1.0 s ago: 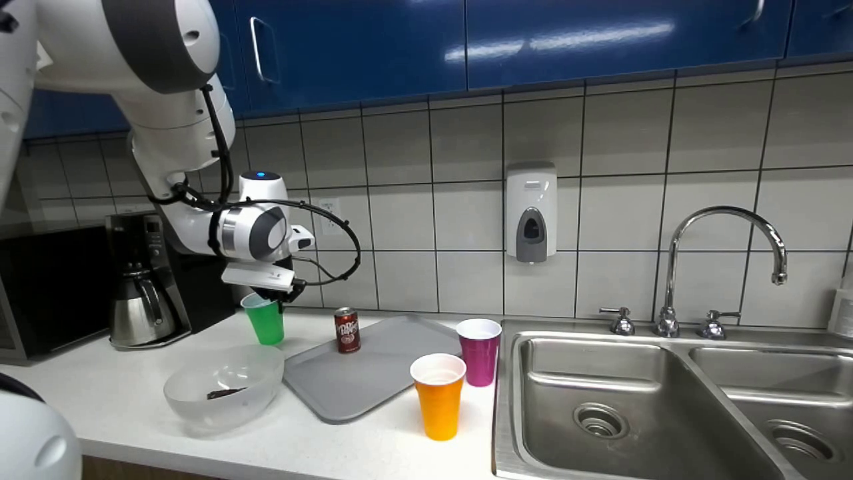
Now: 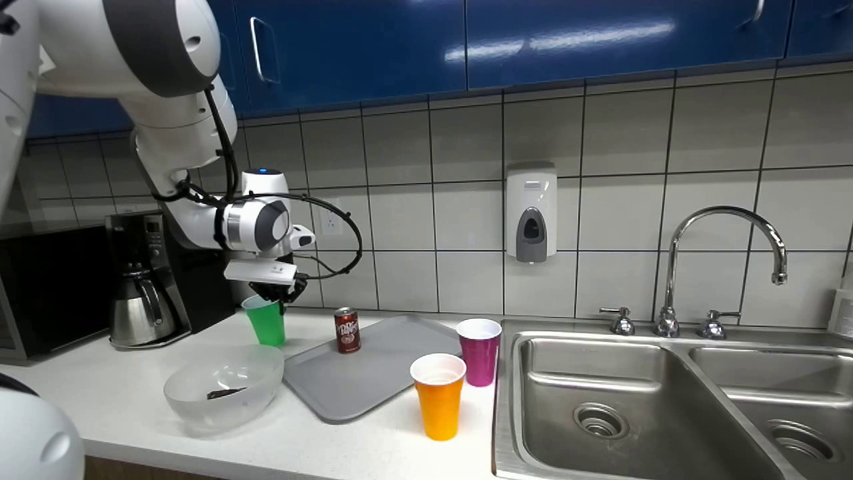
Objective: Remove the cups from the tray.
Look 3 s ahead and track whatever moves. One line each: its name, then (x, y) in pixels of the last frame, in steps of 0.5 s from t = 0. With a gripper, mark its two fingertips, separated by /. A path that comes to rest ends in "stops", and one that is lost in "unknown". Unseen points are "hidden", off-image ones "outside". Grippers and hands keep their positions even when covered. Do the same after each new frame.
gripper: (283, 312)/(282, 312) (290, 311)/(276, 311) (299, 309)/(266, 308) stops

